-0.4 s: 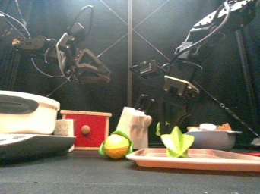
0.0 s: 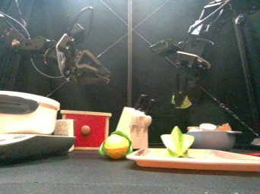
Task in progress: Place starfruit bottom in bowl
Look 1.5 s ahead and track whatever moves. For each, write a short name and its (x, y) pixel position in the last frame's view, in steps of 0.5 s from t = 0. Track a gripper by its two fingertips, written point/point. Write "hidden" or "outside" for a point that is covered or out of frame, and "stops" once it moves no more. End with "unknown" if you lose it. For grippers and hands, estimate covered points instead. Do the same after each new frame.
green starfruit bottom piece: (181, 101) (205, 109) (210, 117) (210, 123)
robot's right gripper: (174, 103)/(182, 102) (198, 110)/(207, 109) (203, 117)/(212, 118) (205, 120)/(216, 120)

